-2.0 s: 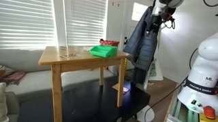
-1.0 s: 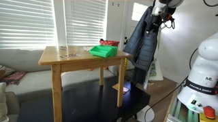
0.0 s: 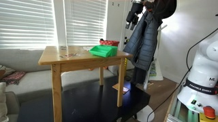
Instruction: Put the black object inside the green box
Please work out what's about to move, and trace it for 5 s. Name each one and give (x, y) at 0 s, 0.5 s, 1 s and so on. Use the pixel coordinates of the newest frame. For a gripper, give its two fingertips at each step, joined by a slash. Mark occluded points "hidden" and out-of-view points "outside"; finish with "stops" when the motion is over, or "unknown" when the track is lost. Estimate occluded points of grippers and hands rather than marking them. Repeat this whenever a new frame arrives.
gripper: (132, 30)/(127, 29) (124, 29)/(119, 27) (124, 29)/(119, 27) (119, 33)/(113, 31) (112, 35)/(106, 34) (108, 36)/(102, 36) (107, 37)/(101, 37) (105, 38)/(100, 38) (105, 39)/(100, 40) stops

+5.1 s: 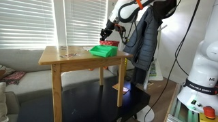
long black object: (108, 43) (106, 41) (105, 32) (102, 27) (99, 29) (97, 38) (101, 41) (106, 44) (108, 46) (109, 47) (110, 47)
green plastic box: (104, 51) (104, 51) (104, 51) (104, 51) (104, 51) (104, 51) (104, 51) (105, 51) (106, 51) (108, 52) (109, 52)
gripper: (103, 40)/(101, 40) (103, 36)/(100, 36) (102, 26)/(100, 25) (98, 20)/(96, 18) (94, 24)/(92, 22) (91, 32)/(89, 31) (96, 34)/(93, 34) (101, 39)/(98, 39) (104, 42)/(101, 42) (106, 44)/(103, 44) (108, 42)/(101, 43)

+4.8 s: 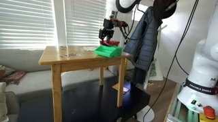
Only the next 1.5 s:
gripper: (107, 43)/(102, 44) (109, 38)/(102, 39) (118, 28)/(110, 27) (127, 19)/(119, 17)

